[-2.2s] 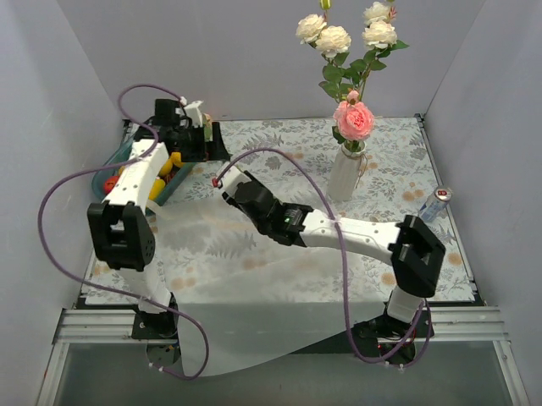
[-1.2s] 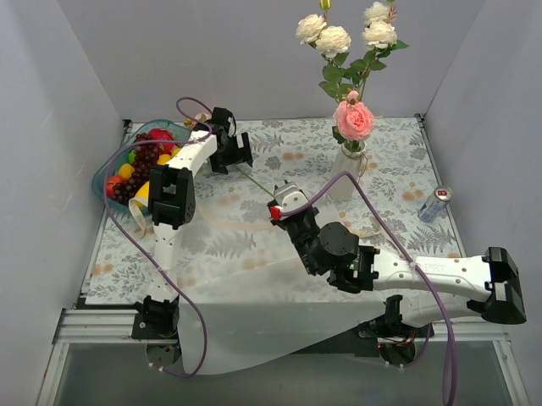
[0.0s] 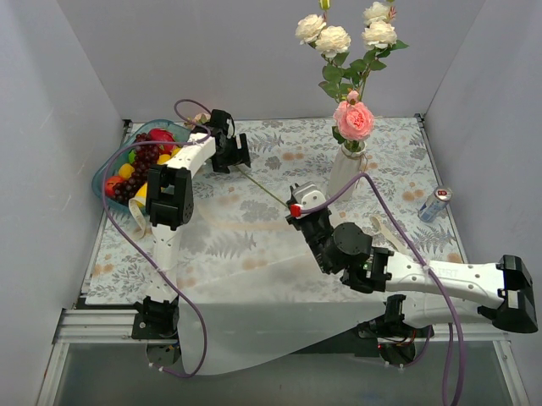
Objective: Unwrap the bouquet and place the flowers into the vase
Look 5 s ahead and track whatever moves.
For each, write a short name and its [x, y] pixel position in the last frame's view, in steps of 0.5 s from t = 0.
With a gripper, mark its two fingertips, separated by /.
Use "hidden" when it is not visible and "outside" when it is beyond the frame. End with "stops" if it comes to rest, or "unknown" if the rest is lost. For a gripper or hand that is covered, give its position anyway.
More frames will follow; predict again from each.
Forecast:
robot's left gripper: [228, 173]/[248, 167] [227, 187]/[242, 180] [199, 140]/[223, 130] [172, 147]/[195, 137] [179, 152]/[202, 143] [179, 151]/[202, 142] [181, 151]/[204, 142] [202, 153]/[228, 146] [208, 163]/[234, 158] stops
robot's right gripper: [292, 185]/[294, 183] [291, 188]/[293, 187] [257, 180]/[268, 171] [254, 198]/[263, 189] [255, 189]/[265, 182] [258, 191]/[264, 186] [261, 187]/[261, 187] [244, 161]/[244, 161] [260, 194]/[266, 189] [275, 202]/[281, 198] [275, 201]/[275, 201]

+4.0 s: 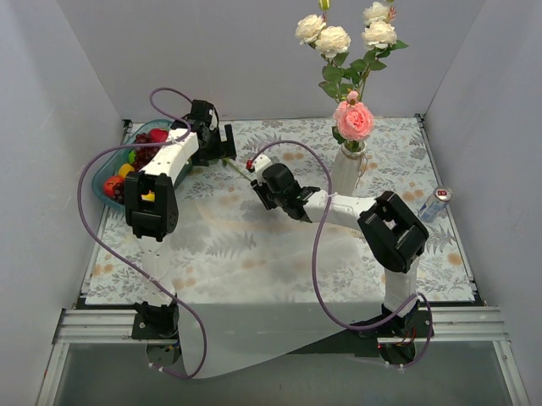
robot's left gripper: [209, 165]/[235, 159] [209, 167]/[235, 161] [210, 164]/[236, 158] [215, 168]/[241, 164] [215, 174]/[242, 171] stops
robot's right gripper: [263, 195]/[268, 191] [275, 202]/[281, 198] [275, 201]/[275, 201] [272, 203]/[272, 203] [269, 209]/[276, 204] [272, 212]/[280, 207] [275, 209]/[282, 204] [280, 203]/[286, 199] [282, 210]/[284, 209] [282, 210]/[282, 210] [276, 208]/[276, 208]

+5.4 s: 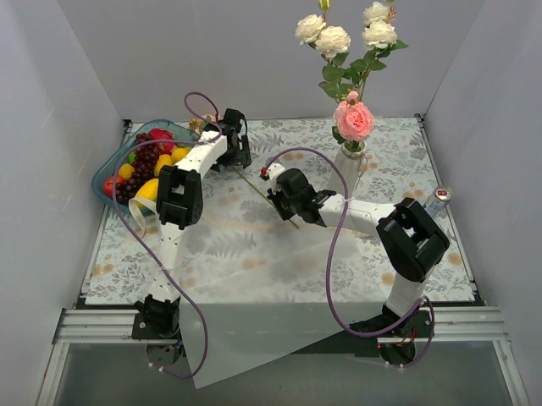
peach rose stem: [237, 171] [236, 172] [233, 163] [222, 114] [216, 93] [255, 77] [306, 48] [336, 42] [332, 40] [336, 47] [347, 59]
robot's left gripper: [219, 171]/[242, 168] [229, 167]/[235, 167] [232, 166]/[233, 166] [227, 120]/[228, 119] [216, 98]/[218, 98] [232, 115]/[233, 117] [305, 60]/[305, 61] [338, 51]/[338, 53] [333, 37]/[334, 38] [339, 39]/[340, 41] [347, 62]/[348, 63]
robot's right gripper: [277, 208]/[277, 208] [281, 215]/[281, 215] [283, 208]/[283, 208] [283, 204]/[283, 204] [257, 173]/[264, 164] [276, 175]/[283, 160] [350, 168]/[357, 162] [361, 165]/[367, 162] [362, 165]/[367, 162] [372, 167]/[374, 166] [377, 168]/[378, 167]

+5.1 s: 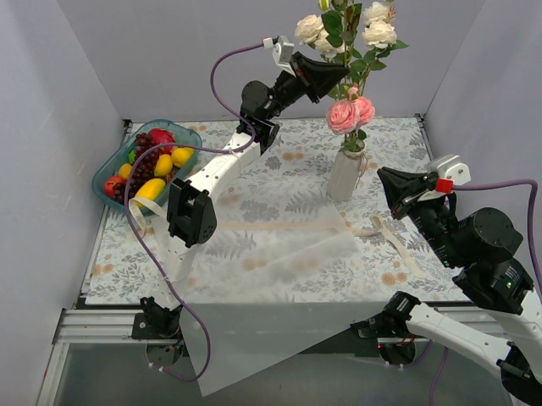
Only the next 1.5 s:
peach rose stem: [348, 61] [355, 80] [366, 96] [363, 92]
robot's left gripper: [348, 66]/[348, 67] [355, 85]/[356, 86] [347, 95]/[362, 115] [286, 60]/[306, 84]
robot's right gripper: [378, 168]/[379, 167] [373, 169]/[374, 168] [368, 164]/[371, 162] [346, 161]/[363, 153]

